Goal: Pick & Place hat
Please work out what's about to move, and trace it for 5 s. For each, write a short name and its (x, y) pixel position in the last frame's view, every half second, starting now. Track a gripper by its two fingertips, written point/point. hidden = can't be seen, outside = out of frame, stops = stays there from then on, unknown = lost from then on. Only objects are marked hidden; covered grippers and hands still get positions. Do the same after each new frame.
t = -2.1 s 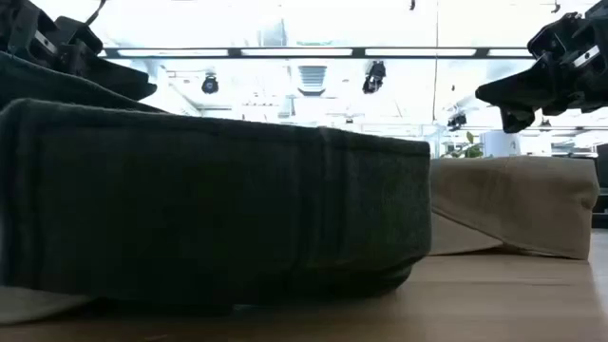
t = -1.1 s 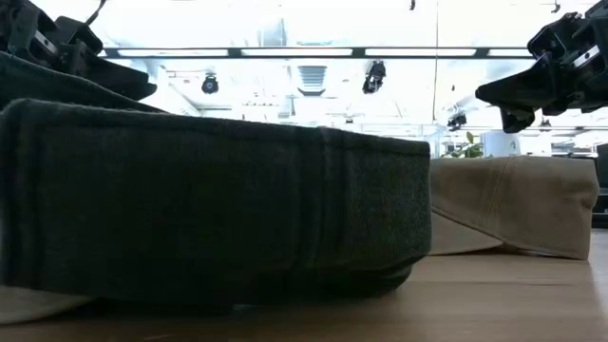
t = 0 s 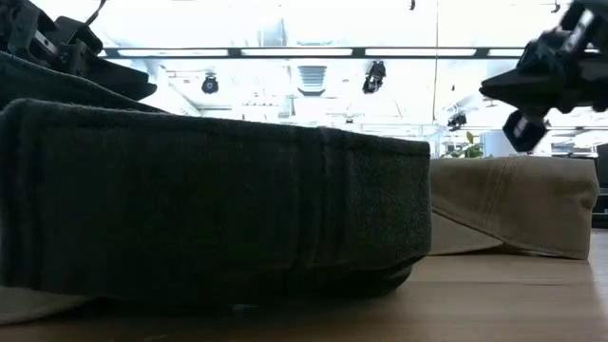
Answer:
dark grey cap: (204, 195) (204, 195) (204, 195) (204, 195) (209, 187) (215, 177) (220, 167) (276, 158) (332, 150) (375, 147) (367, 170)
tan cap: (467, 208) (467, 208) (467, 208) (467, 208) (460, 209) (450, 210) (441, 211) stops
robot's right gripper: (482, 87)/(481, 90) (477, 78)/(477, 80) (461, 83)/(461, 85) (460, 56)/(460, 59) (415, 91)/(434, 117) (390, 144)/(435, 185) (370, 164)/(377, 171) (355, 11)/(355, 11) (417, 14)/(417, 15) (404, 117)/(405, 117) (366, 131)/(383, 132)

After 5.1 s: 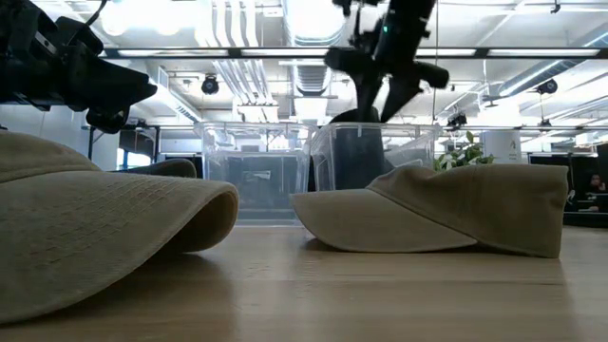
tan cap: (441, 211) (441, 211) (443, 212) (446, 213) (418, 212) (403, 212) (401, 212) (391, 211) (409, 209) (382, 185) (343, 155)
robot's left gripper: (152, 98)/(146, 90) (152, 98)/(146, 90) (153, 90)/(147, 81) (157, 73)/(155, 58) (160, 29)/(156, 13) (191, 102)/(195, 84) (254, 158)/(263, 143) (245, 194)/(256, 179) (278, 188)/(288, 172) (295, 154)/(302, 137) (287, 104)/(287, 104)
robot's right gripper: (359, 122)/(378, 123) (389, 66)/(400, 80) (408, 149)/(425, 163) (431, 229)/(452, 235) (405, 245)/(427, 253) (399, 244)/(423, 253) (400, 245)/(423, 253) (397, 242)/(418, 252) (382, 233)/(403, 247) (358, 233)/(379, 246) (384, 197)/(401, 209)

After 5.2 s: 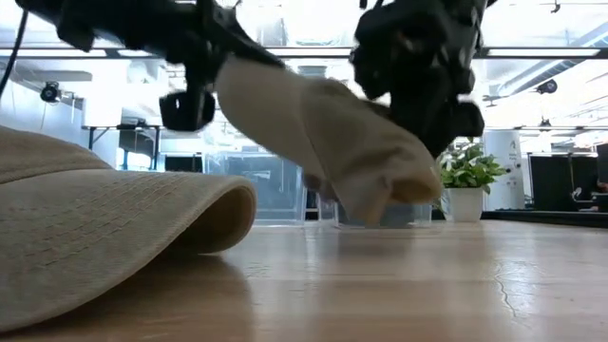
tan cap: (328, 143) (285, 36) (234, 84) (252, 122) (250, 153) (249, 184) (249, 184) (249, 184) (249, 184) hidden hidden
tan cap: (95, 222) (95, 222) (95, 222) (95, 222) (95, 222) (95, 222) (80, 219) (66, 215) (60, 186) (112, 174) (201, 180)
robot's left gripper: (276, 61)/(276, 61) outside (207, 49)/(207, 49) (242, 82)/(243, 81) (237, 84)/(247, 74) outside outside outside outside (36, 134)/(29, 81) outside
robot's right gripper: (402, 163)/(414, 175) (440, 102)/(452, 107) (474, 145)/(490, 148) (439, 140)/(457, 147) (372, 84)/(388, 106) (335, 81)/(351, 132) (201, 139)/(234, 197) (153, 174)/(193, 221) (92, 110)/(122, 154) (102, 111)/(127, 147) (216, 91)/(217, 92)

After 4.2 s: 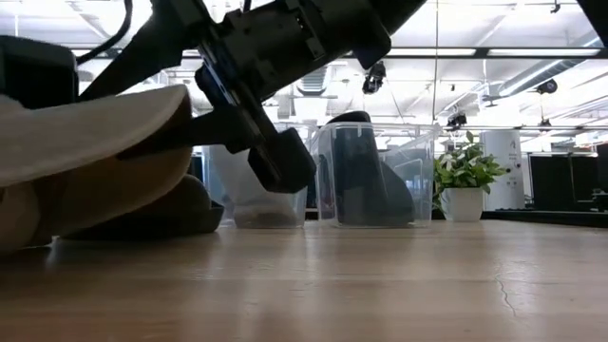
tan cap: (59, 171) (148, 176) (236, 182) (299, 188) (301, 188) (305, 189) (287, 181) (269, 174) (255, 155) (266, 84) (265, 82)
robot's left gripper: outside (42, 96)/(36, 38) outside outside outside (259, 21)/outside (278, 44)/(266, 3) (262, 41)/(252, 7) (243, 48)/(243, 48) outside outside
robot's right gripper: (88, 101)/(119, 147) (137, 120)/(150, 137) (289, 65)/(289, 66) (361, 53)/(359, 56) (361, 51)/(358, 54) (364, 59)/(362, 61) (350, 57)/(348, 59) (336, 72)/(333, 75) (360, 10)/(345, 37) outside outside

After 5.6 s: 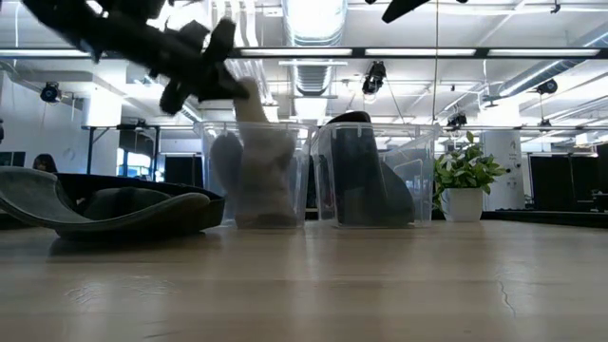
tan cap: (264, 154) (258, 166) (258, 166) (257, 168) (255, 173) stops
tan cap: hidden hidden hidden hidden hidden (498, 215) (333, 214) (307, 213) (278, 214) (271, 215) (280, 217)
robot's left gripper: (244, 89)/(244, 88) (236, 119)/(237, 117) (241, 99)/(250, 83) outside outside (207, 16)/outside (232, 48)/(237, 7) (237, 131)/(250, 95) (175, 142)/(191, 94) (115, 162)/(140, 118) (83, 250)/(113, 211)
robot's right gripper: (370, 3)/(384, 20) (366, 14)/(381, 29) (414, 32)/(426, 49) outside outside (484, 237)/(534, 279) (345, 59)/(363, 93) (357, 145)/(376, 156) (300, 196)/(333, 217) (269, 168)/(302, 193) (230, 105)/(268, 152)

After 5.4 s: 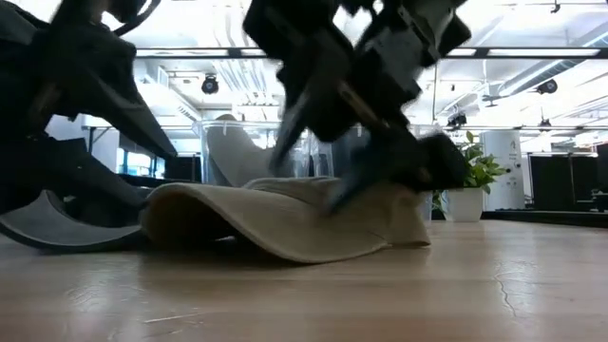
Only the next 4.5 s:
tan cap: (249, 184) (249, 184) (249, 184) (249, 184) (247, 184) (235, 185) (224, 186) (218, 186) (235, 185) (235, 185)
tan cap: (255, 173) (255, 173) (255, 173) (255, 173) (252, 173) (240, 175) (228, 177) (222, 179) (237, 179) (237, 179)
tan cap: (287, 219) (289, 213) (284, 207) (270, 175) (297, 77) (263, 104) (229, 132) (207, 156) (231, 166) (228, 166)
dark grey cap: (97, 212) (95, 210) (93, 209) (93, 209) (90, 209) (77, 210) (63, 211) (51, 211) (43, 209) (43, 209)
clear plastic bin: (256, 174) (256, 174) (256, 174) (256, 174) (252, 174) (237, 173) (221, 173) (213, 173) (233, 175) (233, 175)
robot's left gripper: (143, 194)/(170, 154) (159, 151)/(183, 109) (169, 153)/(191, 116) (187, 134)/(189, 132) outside (235, 52)/(235, 52) (235, 89)/(236, 89) (227, 107)/(228, 107) (247, 128)/(250, 127) (225, 59)/(236, 51)
robot's right gripper: (279, 168)/(325, 210) (217, 61)/(255, 118) (233, 174)/(273, 214) (244, 131)/(279, 169) (352, 36)/(372, 56) (382, 48)/(402, 63) (393, 71)/(414, 84) (401, 87)/(423, 99) (403, 91)/(425, 103) (403, 91)/(425, 103)

